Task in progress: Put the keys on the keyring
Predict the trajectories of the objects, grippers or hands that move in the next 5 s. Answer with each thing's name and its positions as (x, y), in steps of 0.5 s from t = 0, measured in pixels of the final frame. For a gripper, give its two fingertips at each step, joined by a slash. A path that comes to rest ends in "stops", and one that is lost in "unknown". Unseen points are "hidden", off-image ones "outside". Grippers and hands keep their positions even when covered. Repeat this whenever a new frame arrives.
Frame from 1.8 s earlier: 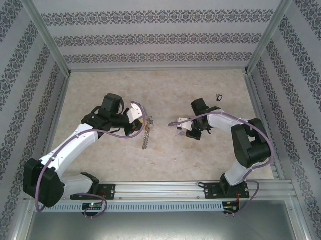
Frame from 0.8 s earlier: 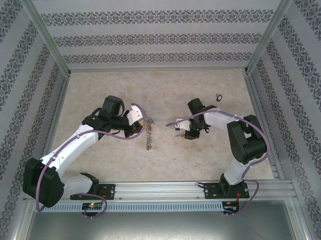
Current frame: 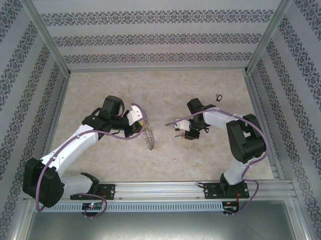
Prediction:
key with pale lilac tag: (180, 133) (179, 133) (179, 132) (180, 132) (178, 130) (166, 128) (157, 126) stops
robot's left gripper: (146, 126)/(146, 126) (146, 126)/(146, 126) (146, 126)/(146, 126) (146, 127)/(146, 127) (146, 127)/(146, 127) (149, 124)/(149, 124) (150, 122)/(150, 122) stops
robot's right gripper: (186, 137)/(187, 135) (186, 136)/(186, 136) (185, 138)/(186, 135) (184, 136)/(184, 136) (184, 129)/(184, 129) (167, 125)/(167, 125) (157, 125)/(157, 125) (154, 124)/(154, 124) stops

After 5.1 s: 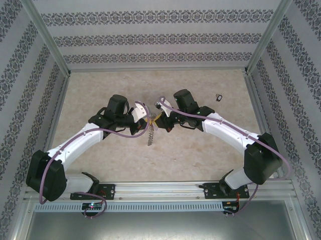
large metal keyring with small rings: (151, 129) (152, 129) (153, 130) (155, 129) (155, 128) (154, 130) (154, 133) (158, 131) (159, 133) (155, 132) (161, 131)
key with pale lilac tag: (155, 125) (156, 125) (156, 125) (156, 125) (156, 122) (158, 125) (160, 129) (161, 124) (161, 126) (160, 129) (166, 130)
robot's left gripper: (151, 123)/(151, 123) (152, 123)/(152, 123) (151, 122)/(151, 122) (152, 121)/(152, 121) (153, 121)/(153, 121) (154, 123)/(154, 123) (155, 124)/(155, 124) (157, 124)/(157, 124) (157, 124)/(157, 124) (158, 123)/(158, 123) (161, 123)/(161, 123)
robot's right gripper: (154, 122)/(154, 122) (154, 122)/(155, 122) (155, 122)/(156, 122) (156, 124)/(157, 123) (164, 119)/(165, 115) (162, 120)/(163, 115) (159, 125)/(160, 120) (168, 123)/(169, 117) (164, 124)/(164, 118) (160, 125)/(161, 120) (164, 125)/(165, 119)

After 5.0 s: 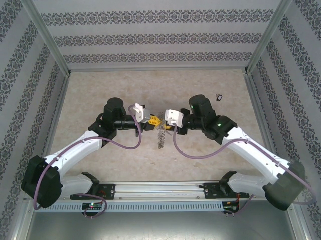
large metal keyring with small rings: (161, 131) (160, 133) (160, 134) (162, 133) (165, 131) (169, 128) (169, 126) (167, 126) stops
key with pale lilac tag: (166, 130) (165, 130) (164, 131) (166, 130) (169, 128) (171, 126) (170, 125) (167, 125) stops
robot's left gripper: (161, 123)/(161, 123) (161, 123)/(161, 123) (161, 124)/(161, 124) (161, 123)/(161, 123) (157, 116)/(158, 121) (159, 116)/(160, 123) (162, 122)/(164, 128) (161, 121)/(163, 127) (162, 118)/(164, 122) (164, 120)/(165, 124) (164, 116)/(165, 120)
robot's right gripper: (164, 125)/(165, 119) (166, 125)/(167, 118) (163, 127)/(164, 121) (164, 125)/(164, 125) (169, 126)/(170, 126) (170, 118)/(170, 118) (170, 122)/(170, 122) (167, 120)/(167, 121) stops

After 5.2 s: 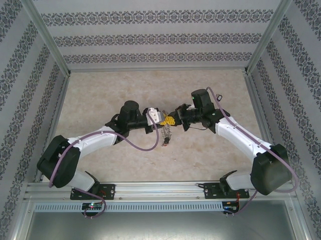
large metal keyring with small rings: (166, 127) (167, 128) (168, 130) (167, 135) (167, 136) (167, 136) (167, 134) (167, 131) (165, 128) (163, 127) (161, 125)
robot's left gripper: (166, 117)/(167, 121) (167, 119)/(167, 119) (166, 124)/(166, 124) (166, 128)/(166, 128) (167, 129)/(167, 129) (167, 130)/(167, 130) (165, 127)/(165, 130) (165, 124)/(166, 127) (162, 121)/(162, 124) (156, 111)/(157, 117) (158, 117)/(158, 120)
robot's right gripper: (166, 120)/(166, 120) (166, 119)/(166, 119) (174, 112)/(176, 116) (174, 133)/(177, 125) (168, 135)/(169, 128) (168, 130)/(168, 129) (168, 126)/(168, 125) (166, 122)/(166, 122) (166, 119)/(166, 119) (165, 120)/(165, 120) (163, 118)/(163, 117)

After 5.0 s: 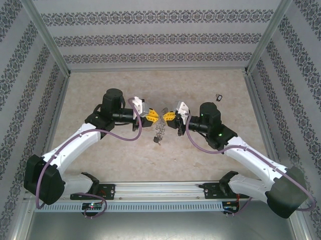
large metal keyring with small rings: (161, 125) (160, 125) (161, 125) (160, 127) (158, 128) (158, 130) (158, 131) (158, 132) (159, 133) (159, 131) (158, 128)
key with pale lilac tag: (163, 122) (162, 122) (162, 122) (161, 124) (160, 125) (160, 127) (160, 128) (160, 129) (160, 130) (160, 128) (159, 125)
robot's left gripper: (158, 117)/(158, 120) (161, 120)/(161, 121) (158, 121)/(158, 124) (157, 113)/(158, 120) (159, 118)/(159, 118) (157, 121)/(157, 121) (157, 127)/(157, 127) (158, 127)/(158, 127) (158, 126)/(158, 126) (157, 124)/(157, 126) (157, 119)/(157, 121)
robot's right gripper: (163, 118)/(163, 117) (162, 116)/(162, 116) (162, 116)/(162, 116) (161, 117)/(161, 117) (161, 117)/(161, 117) (164, 125)/(165, 120) (160, 125)/(161, 120) (160, 126)/(160, 121) (159, 126)/(159, 125) (158, 123)/(158, 123) (157, 116)/(157, 116)

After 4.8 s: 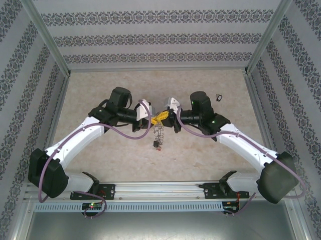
large metal keyring with small rings: (159, 130) (157, 125) (157, 129) (156, 131) (154, 131) (155, 125) (157, 119) (155, 121) (155, 123) (156, 126) (157, 130)
key with pale lilac tag: (160, 127) (159, 123) (158, 126) (157, 128) (156, 127) (155, 122) (155, 118) (155, 118) (156, 121) (157, 123) (158, 125)
robot's left gripper: (157, 121)/(157, 123) (157, 118)/(157, 118) (154, 123)/(154, 123) (154, 125)/(154, 125) (154, 125)/(154, 125) (154, 120)/(154, 123) (154, 120)/(154, 122) (150, 114)/(152, 119) (152, 115)/(154, 120) (152, 116)/(154, 122) (152, 118)/(153, 124)
robot's right gripper: (157, 119)/(157, 119) (157, 115)/(157, 115) (162, 126)/(163, 122) (157, 125)/(158, 121) (156, 124)/(156, 124) (156, 119)/(157, 118) (157, 110)/(157, 109) (157, 111)/(157, 111) (155, 115)/(155, 114) (156, 119)/(156, 118) (158, 123)/(158, 122)

